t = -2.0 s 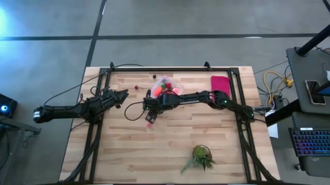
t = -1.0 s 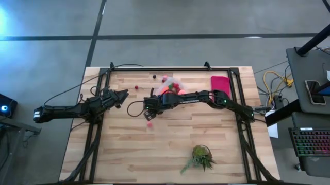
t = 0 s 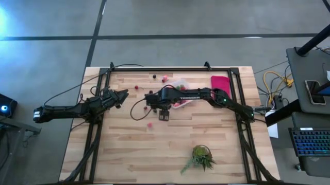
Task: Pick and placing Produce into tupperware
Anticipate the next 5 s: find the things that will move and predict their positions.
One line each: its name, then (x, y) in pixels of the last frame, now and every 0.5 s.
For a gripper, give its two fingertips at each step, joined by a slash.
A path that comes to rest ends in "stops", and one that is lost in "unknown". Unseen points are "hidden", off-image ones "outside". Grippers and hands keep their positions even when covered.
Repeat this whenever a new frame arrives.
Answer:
robot's right gripper: (164, 112)/(165, 106) (158, 112)/(156, 106) (151, 107)/(152, 100) (156, 115)/(155, 108) (154, 114)/(153, 107) (154, 113)/(153, 107) (156, 113)/(156, 107) (155, 112)/(155, 108) (154, 111)/(155, 108) (158, 107)/(159, 103) (176, 94)/(179, 90)

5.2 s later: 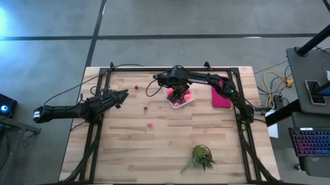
robot's right gripper: (180, 96)/(183, 92) (172, 98)/(177, 90) (169, 91)/(174, 84) (163, 77)/(169, 73) (162, 75)/(168, 72) (161, 76)/(168, 74) (162, 79)/(167, 78) (162, 78)/(166, 77) (162, 78)/(166, 77) (165, 78)/(168, 76) (174, 88)/(177, 85)

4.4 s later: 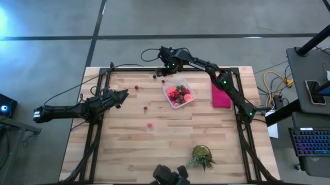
robot's right gripper: (163, 76)/(166, 75) (174, 87)/(177, 84) (176, 92)/(181, 87) (169, 89)/(175, 82) (160, 86)/(165, 79) (163, 81)/(168, 78) (162, 82)/(166, 77) (160, 80)/(165, 77) (160, 83)/(165, 79) stops

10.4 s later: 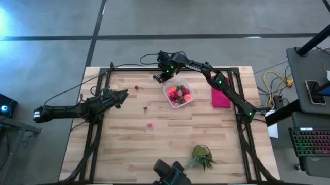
clear plastic container of produce: (179, 94) (179, 94) (179, 94) (179, 94) (181, 96) (185, 99) stops
dark berry: (183, 93) (183, 93) (183, 93) (183, 93) (186, 95) (189, 98) stops
pink berry: (179, 93) (179, 93) (179, 93) (179, 93) (182, 95) (186, 98) stops
robot's right gripper: (163, 81)/(164, 80) (162, 79)/(163, 78) (168, 78)/(168, 77) (174, 84)/(175, 83) (169, 82)/(174, 79) (172, 89)/(176, 85) (170, 90)/(174, 86) (170, 87)/(173, 84) (171, 86)/(172, 84) stops

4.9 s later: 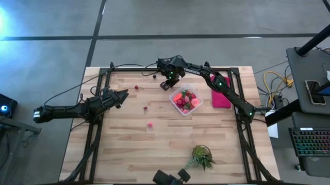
robot's left gripper: (129, 94)/(128, 91) (129, 94)/(128, 91) (129, 94)/(128, 91) (129, 94)/(128, 91) (129, 94)/(128, 91) (129, 94)/(128, 91) (128, 93)/(128, 91) (128, 91)/(127, 90) (125, 88)/(125, 94) (134, 99)/(135, 107) (142, 103)/(139, 112)
robot's right gripper: (171, 87)/(172, 86) (171, 87)/(172, 86) (175, 91)/(176, 90) (180, 99)/(183, 96) (172, 97)/(176, 92) (161, 90)/(163, 84) (163, 84)/(166, 77) (178, 102)/(178, 93) (187, 95)/(188, 88) (200, 92)/(202, 88) (207, 107)/(204, 100)

